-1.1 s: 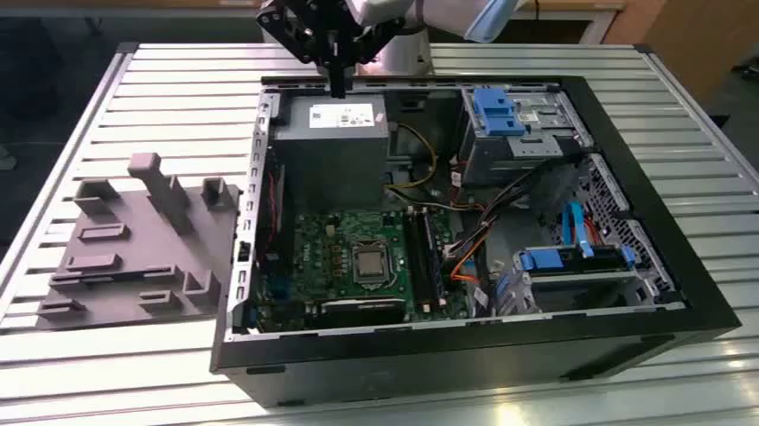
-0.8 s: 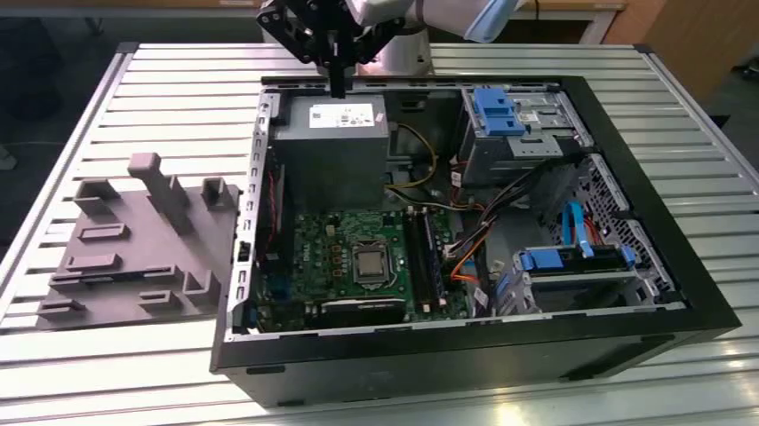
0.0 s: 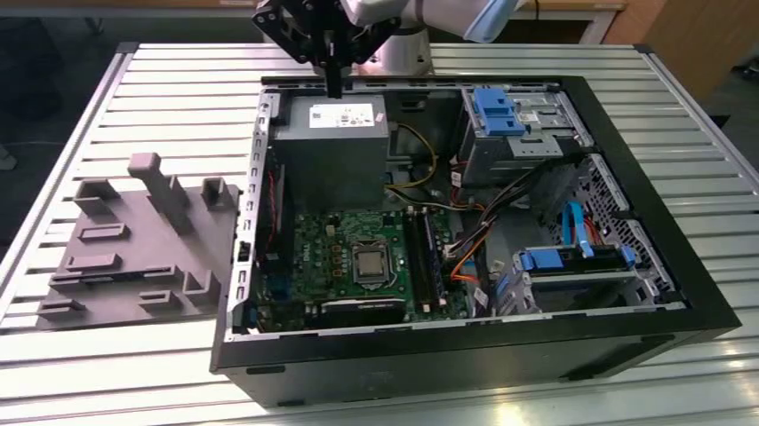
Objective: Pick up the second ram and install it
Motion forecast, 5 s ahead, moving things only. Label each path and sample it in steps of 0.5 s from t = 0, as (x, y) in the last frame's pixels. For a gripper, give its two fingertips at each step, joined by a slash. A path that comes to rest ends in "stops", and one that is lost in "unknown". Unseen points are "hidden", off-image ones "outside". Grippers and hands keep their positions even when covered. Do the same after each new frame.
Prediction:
gripper: (337, 94)/(337, 94) (333, 95)/(332, 95) (326, 95)/(326, 95) (321, 95)/(320, 95) (316, 95)/(316, 95) (313, 95)/(312, 95) (309, 95)/(308, 95) (305, 95)/(305, 95) (302, 95)/(301, 95) stops

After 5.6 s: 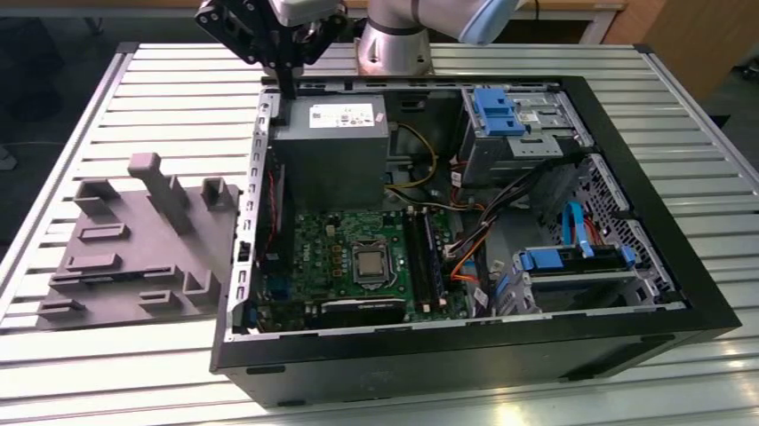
gripper: (293, 95)/(292, 95) (289, 95)/(289, 95) (286, 96)/(286, 96) (283, 96)/(282, 96) (280, 96)/(280, 96) (278, 96)/(277, 96) (275, 96)/(275, 96) (272, 96)/(272, 96) (269, 96)/(269, 96) stops

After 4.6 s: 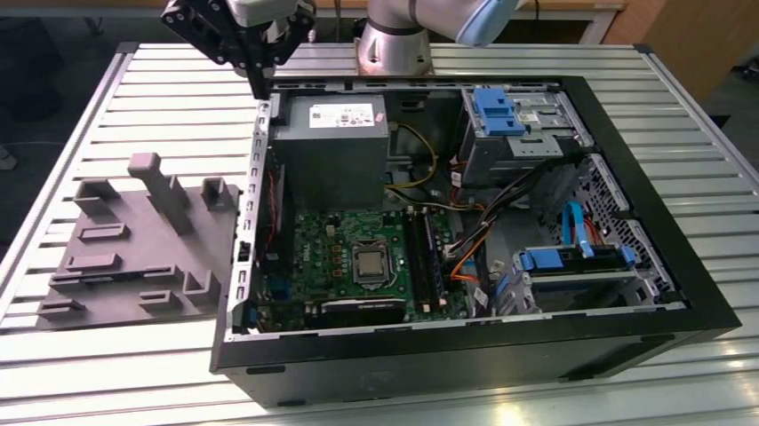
gripper: (266, 96)/(266, 96) (263, 96)/(263, 96) (260, 96)/(259, 96) (256, 96)/(255, 96) (252, 96)/(252, 96) (249, 96)/(248, 96) (245, 96)/(245, 96) (242, 96)/(241, 96) (238, 96)/(237, 96) (233, 97)/(233, 97) (230, 97)/(229, 97)

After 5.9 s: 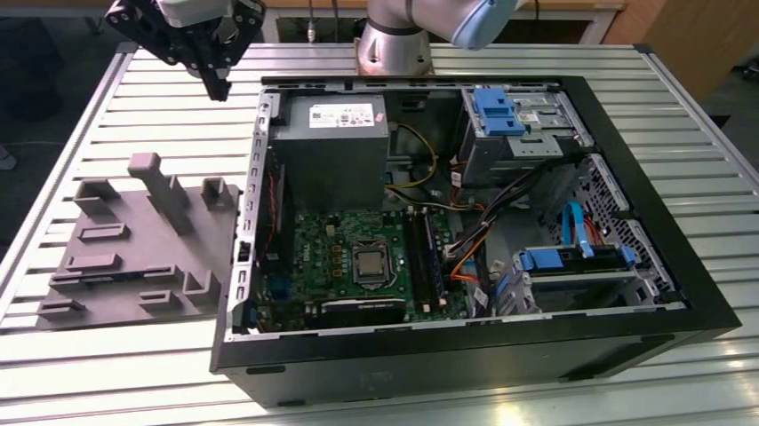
gripper: (224, 97)/(223, 97) (220, 97)/(219, 97) (216, 97)/(215, 97) (212, 97)/(211, 97) (208, 97)/(207, 97) (204, 97)/(204, 97) (201, 97)/(200, 97) (197, 97)/(196, 97) (194, 97)/(193, 97) (190, 97)/(190, 97) (187, 97)/(187, 97)

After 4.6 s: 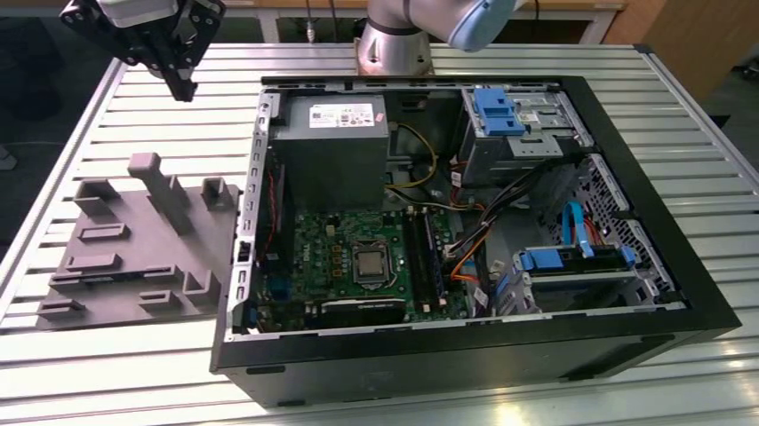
gripper: (190, 97)/(189, 97) (187, 97)/(186, 97) (183, 98)/(182, 98) (180, 98)/(180, 98) (177, 98)/(177, 98) (174, 98)/(174, 98) (170, 98)/(170, 98) (166, 98)/(165, 98) (162, 98)/(161, 98) stops

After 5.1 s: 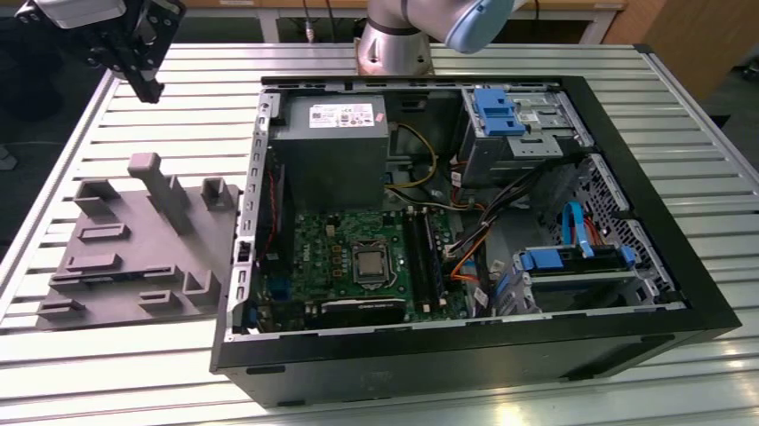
gripper: (156, 99)/(155, 99) (153, 100)/(152, 100) (150, 101)/(149, 101) (148, 102)/(148, 102) (148, 102)/(147, 102) (147, 103)/(146, 103) (146, 105)/(146, 105) (145, 106)/(145, 106) (144, 108)/(144, 108) stops

